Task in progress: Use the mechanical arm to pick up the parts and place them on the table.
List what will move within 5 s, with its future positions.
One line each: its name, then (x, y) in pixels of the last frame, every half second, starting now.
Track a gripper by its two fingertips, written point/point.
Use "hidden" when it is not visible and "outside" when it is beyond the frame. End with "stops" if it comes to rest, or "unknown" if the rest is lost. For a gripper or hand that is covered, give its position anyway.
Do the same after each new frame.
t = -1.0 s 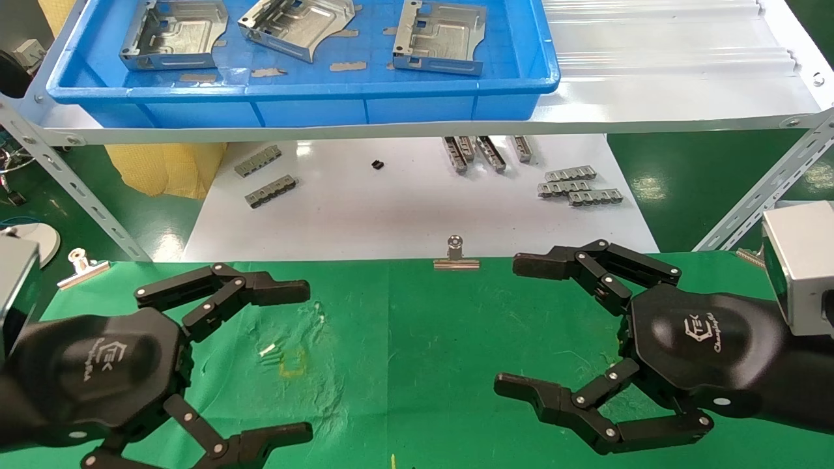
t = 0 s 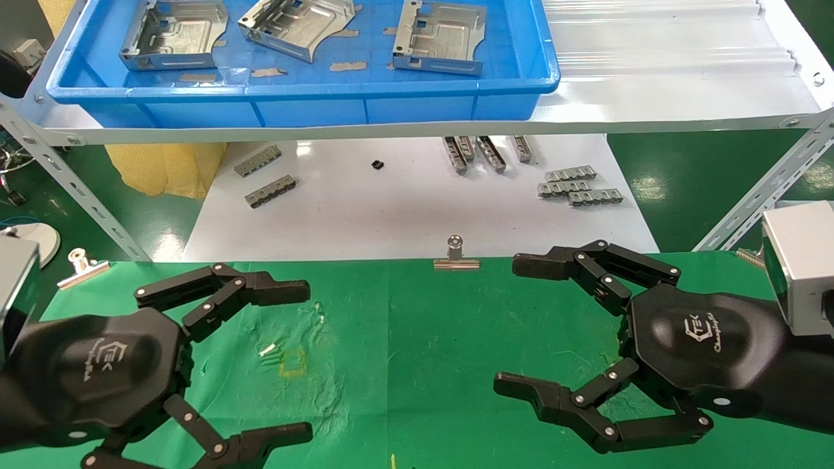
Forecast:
silver metal bracket: (298, 23) (298, 23) (298, 23) (298, 23) (298, 23) (298, 23) (298, 23) (298, 23) (298, 23) (299, 21) (303, 6)
robot's left gripper: (313, 406)/(308, 292) (313, 406)/(308, 292) (313, 406)/(308, 292) (313, 406)/(308, 292) (315, 402)/(310, 288) (337, 174)/(312, 98) outside outside (301, 1)/outside outside outside
robot's right gripper: (547, 367)/(552, 275) (541, 358)/(545, 280) (531, 336)/(534, 294) (528, 320)/(529, 308) (528, 316)/(529, 311) (528, 316)/(529, 311) (528, 321)/(530, 306) (532, 340)/(536, 291) (543, 361)/(547, 278) (548, 367)/(552, 275) (548, 368)/(552, 274)

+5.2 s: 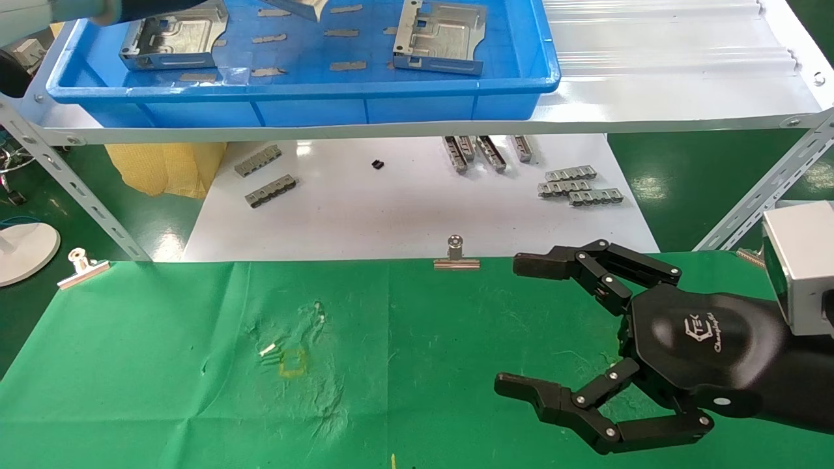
silver metal bracket: (305, 0) (345, 60) (314, 220) (287, 354) (289, 360) (291, 366) stops
robot's left gripper: outside (334, 9)/(329, 0) (327, 191)/(326, 180) (300, 312)/(301, 303) (304, 331)/(305, 321) (312, 337)/(309, 312) (305, 335)/(292, 290) (308, 331)/(293, 275) (310, 324)/(295, 261) (311, 333)/(297, 258) (312, 377)/(304, 277)

